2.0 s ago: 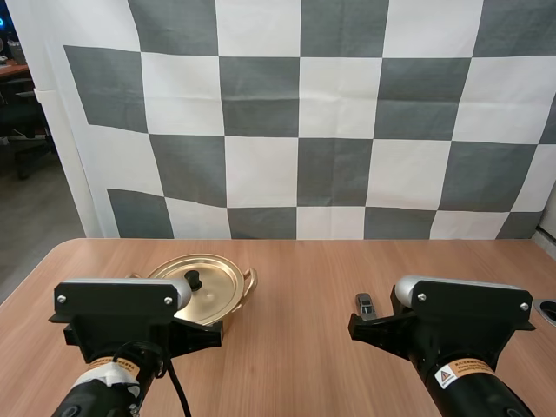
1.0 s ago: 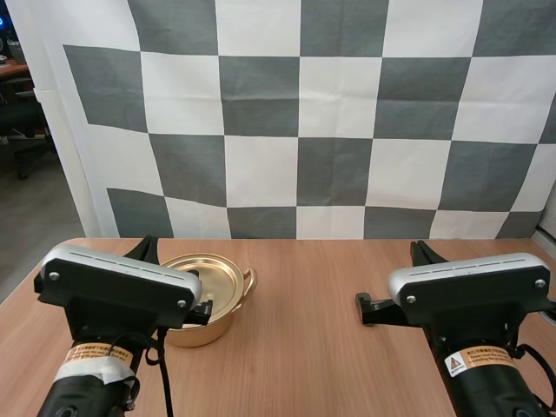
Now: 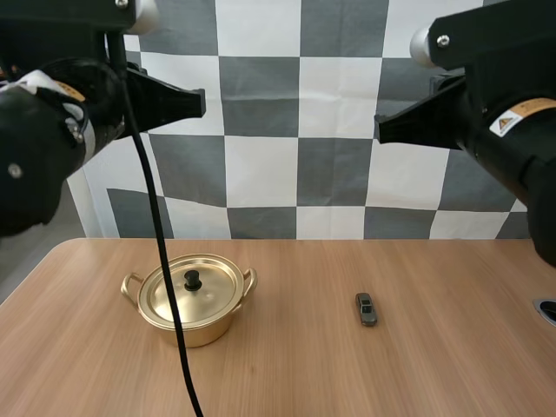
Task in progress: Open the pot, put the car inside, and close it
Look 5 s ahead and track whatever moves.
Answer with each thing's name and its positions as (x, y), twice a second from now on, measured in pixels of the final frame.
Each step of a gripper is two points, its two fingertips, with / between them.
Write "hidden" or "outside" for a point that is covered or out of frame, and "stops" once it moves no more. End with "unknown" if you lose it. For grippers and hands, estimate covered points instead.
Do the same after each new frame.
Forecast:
robot's left gripper: (142, 82)/(142, 82) (142, 107)/(142, 107) (109, 177)/(166, 198) (112, 135)/(172, 158) (163, 204)/(211, 214) (171, 226)/(216, 233) (172, 276)/(214, 283) (173, 265)/(213, 274) (176, 274)/(215, 282) (178, 275)/(216, 284) (182, 276)/(213, 283)
robot's right gripper: (439, 86)/(439, 86) (413, 148)/(414, 148) (395, 214)/(395, 214) (394, 225)/(394, 225) (401, 225)/(401, 225) (404, 234)/(404, 234) stops

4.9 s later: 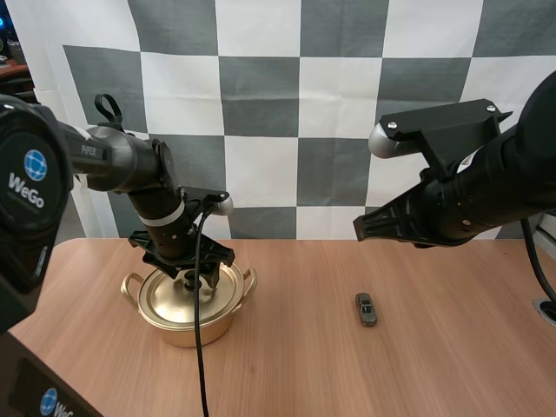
gold pot lid with black knob: (192, 289) (192, 287) (189, 276) (180, 165) (135, 50) (97, 83) stops
robot's left gripper: (179, 275)/(216, 284) (189, 277)/(204, 280) (189, 265)/(204, 268) (183, 142)/(200, 145) (125, 25)/(153, 34) (75, 55)/(111, 68) (79, 60)/(114, 72) stops
robot's right gripper: (401, 233)/(401, 233) (401, 233)/(401, 233) (401, 233)/(401, 233) (405, 234)/(406, 234) (415, 214)/(415, 214) (382, 248)/(382, 248) (363, 237)/(409, 231) (355, 239)/(399, 232) (356, 248)/(397, 240) (353, 286)/(392, 278) (351, 298)/(388, 291)

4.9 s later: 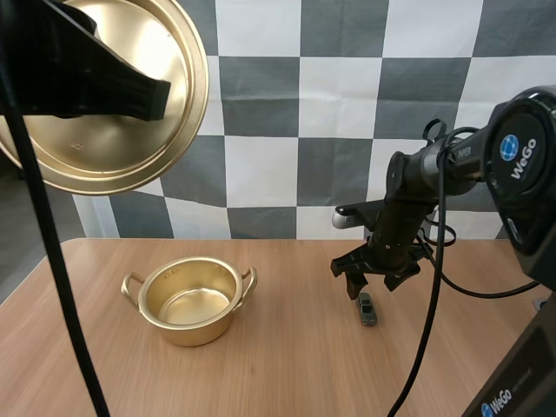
gold pot lid with black knob: (96, 84) (95, 84) (92, 84) (90, 84) (63, 81) (0, 80) (0, 89) (0, 96) stops
small dark gray toy car: (366, 309) (366, 309) (366, 309) (368, 310) (353, 267) (312, 202) (256, 232) (211, 263) (201, 279) (190, 287) (187, 296)
robot's left gripper: (77, 60)/(112, 72) (76, 60)/(111, 72) (70, 60)/(106, 73) (70, 60)/(106, 73) (61, 55)/(98, 69) outside outside outside outside outside outside
robot's right gripper: (352, 296)/(389, 288) (350, 309)/(386, 302) (349, 316)/(384, 308) (358, 313)/(374, 309) (341, 266)/(357, 262) (300, 199)/(316, 195) (214, 218)/(229, 212) (196, 265)/(210, 259) (191, 283)/(204, 278) (178, 284)/(190, 279) (183, 304)/(195, 299)

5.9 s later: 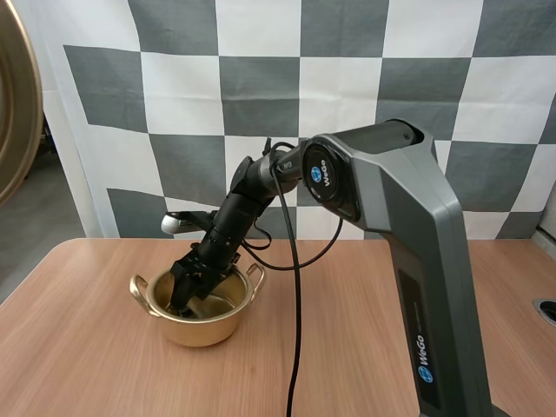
gold pot lid with black knob: (0, 96) (0, 96) (0, 102) (1, 133) (75, 174) (157, 218) (181, 265) (191, 273) (192, 279) (192, 285) (192, 291)
robot's left gripper: outside outside outside outside (96, 155)/(123, 165) (156, 208)/(174, 214) (174, 253)/(190, 258) (191, 260)/(206, 265) (192, 272)/(206, 276) (192, 268)/(206, 273) (192, 276)/(206, 281)
robot's right gripper: (176, 306)/(200, 297) (169, 303)/(193, 296) (156, 254)/(183, 244) (204, 220)/(233, 207) (281, 106)/(319, 95) outside outside outside outside stops

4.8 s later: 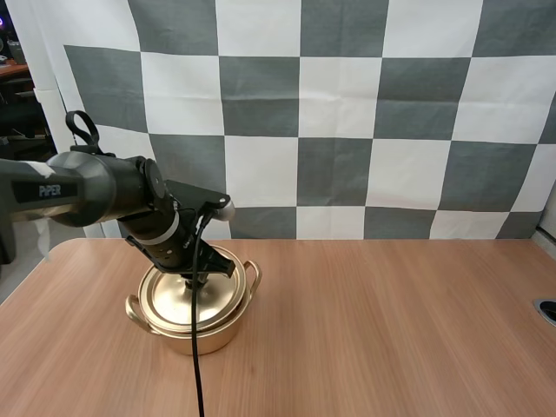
robot's left gripper: (192, 272)/(206, 277) (192, 276)/(206, 281) (193, 287)/(207, 291) (181, 284)/(217, 297) (179, 277)/(214, 293) (179, 250)/(215, 265) (148, 142)/(194, 158) (133, 111)/(134, 111) (90, 80)/(90, 80) (90, 108)/(91, 108) (103, 149)/(103, 149)
robot's right gripper: outside outside outside outside outside outside outside outside outside (554, 17)/(554, 17) (460, 121)/(461, 121)

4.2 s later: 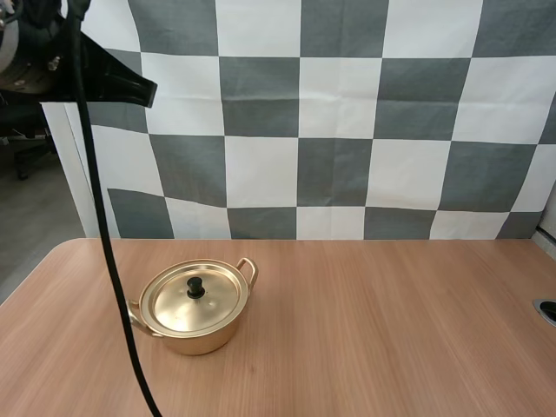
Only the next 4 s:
robot's left gripper: (82, 73)/(83, 73) (96, 122)/(96, 122) (118, 180)/(118, 180) (154, 279)/(155, 279) (156, 298)/(156, 298) stops
robot's right gripper: outside (528, 57)/(528, 57) (452, 176)/(453, 176) (435, 231)/(435, 231) (416, 270)/(416, 270) (411, 292)/(411, 292) (409, 297)/(409, 297) stops

